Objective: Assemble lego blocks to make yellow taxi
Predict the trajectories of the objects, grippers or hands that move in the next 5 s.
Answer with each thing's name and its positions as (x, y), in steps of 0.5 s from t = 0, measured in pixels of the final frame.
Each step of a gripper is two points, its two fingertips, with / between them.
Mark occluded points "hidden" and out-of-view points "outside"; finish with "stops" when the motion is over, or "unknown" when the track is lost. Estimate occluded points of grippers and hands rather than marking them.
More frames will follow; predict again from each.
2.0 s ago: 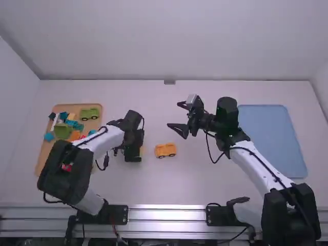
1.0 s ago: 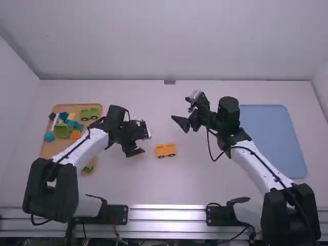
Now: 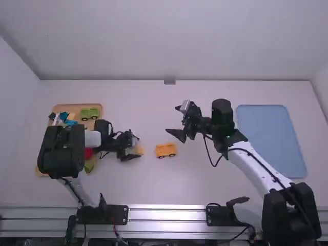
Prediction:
small yellow lego block: (139, 151) (140, 152) (146, 147) (155, 145) (162, 147) (162, 148) (161, 148) (163, 147) stops
robot's left gripper: (139, 140)/(140, 156) (140, 148)/(140, 154) (144, 145)/(145, 150) (163, 144)/(163, 150) (163, 146)/(164, 152) (162, 147)/(162, 153) (161, 146)/(162, 152) (163, 137)/(164, 142) (164, 141)/(164, 147) (164, 143)/(164, 149) (164, 144)/(164, 150)
robot's right gripper: (166, 130)/(175, 109) (165, 132)/(173, 110) (171, 142)/(174, 119) (171, 155)/(170, 135) (169, 158)/(167, 139) (168, 156)/(166, 142) (166, 155)/(166, 144) (168, 151)/(169, 140) (168, 156)/(169, 145) (170, 157)/(170, 143) (171, 156)/(172, 141)

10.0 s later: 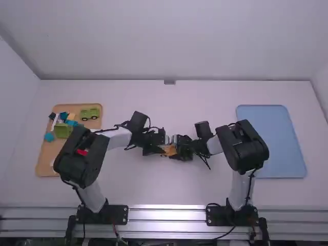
robot's left gripper: (165, 145)/(164, 153) (165, 145)/(165, 150) (165, 145)/(165, 150) (163, 141)/(163, 151) (167, 145)/(167, 145) (167, 148)/(167, 148) (165, 148)/(165, 148) (165, 148)/(165, 148) (139, 112)/(151, 128) (121, 110)/(140, 116) (88, 122)/(111, 117)
robot's right gripper: (170, 156)/(170, 145) (170, 156)/(170, 145) (170, 156)/(170, 145) (169, 156)/(170, 145) (169, 156)/(170, 145) (169, 156)/(170, 145) (169, 156)/(169, 145) (169, 156)/(170, 145) (170, 158)/(172, 140) (175, 138)/(180, 115) (160, 126)/(162, 103)

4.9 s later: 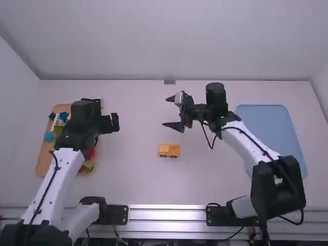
robot's left gripper: (96, 119)/(119, 117) (59, 134)/(82, 119) (30, 144)/(50, 122) (47, 105)/(69, 92) (60, 103)/(82, 99) (58, 111)/(70, 112) (67, 115)/(75, 117) (71, 116)/(76, 117) (69, 117)/(78, 118) (68, 115)/(77, 115) (71, 117)/(76, 118)
robot's right gripper: (164, 123)/(167, 100) (149, 127)/(148, 103) (147, 128)/(145, 104) (144, 128)/(143, 104) (144, 128)/(143, 104) (144, 128)/(143, 105) (144, 128)/(143, 105) (144, 128)/(143, 105) (146, 129)/(145, 106) stops

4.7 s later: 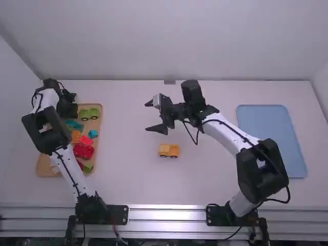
robot's left gripper: (70, 117)/(76, 117) (69, 109)/(73, 108) (87, 92)/(92, 93) (157, 114)/(159, 118) (190, 137)/(190, 142) (192, 148)/(192, 153) (190, 141)/(191, 160) (175, 110)/(182, 130) (148, 112)/(156, 133) (146, 123)/(154, 144) (161, 130)/(163, 151)
robot's right gripper: (146, 129)/(145, 106) (152, 124)/(153, 102) (173, 122)/(183, 99) (202, 135)/(218, 115) (210, 150)/(231, 130) (213, 150)/(236, 133) (212, 151)/(235, 133) (209, 131)/(226, 112) (177, 126)/(182, 105) (184, 143)/(183, 123) (191, 155)/(191, 133)

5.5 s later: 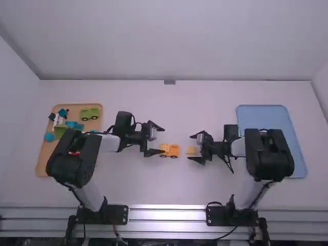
small yellow lego block: (192, 151) (191, 150) (191, 150) (187, 148) (176, 148) (174, 148) stops
robot's left gripper: (165, 130)/(165, 151) (166, 130)/(165, 151) (168, 138)/(168, 159) (168, 141)/(168, 160) (169, 146)/(169, 156) stops
robot's right gripper: (188, 157)/(190, 138) (189, 157)/(191, 142) (191, 152)/(191, 147) (189, 148)/(189, 142) (176, 151)/(176, 146) (175, 151)/(175, 145) (173, 151)/(173, 146) (171, 154)/(171, 141) (180, 146)/(180, 146) (174, 147)/(174, 147) (174, 148)/(174, 148)

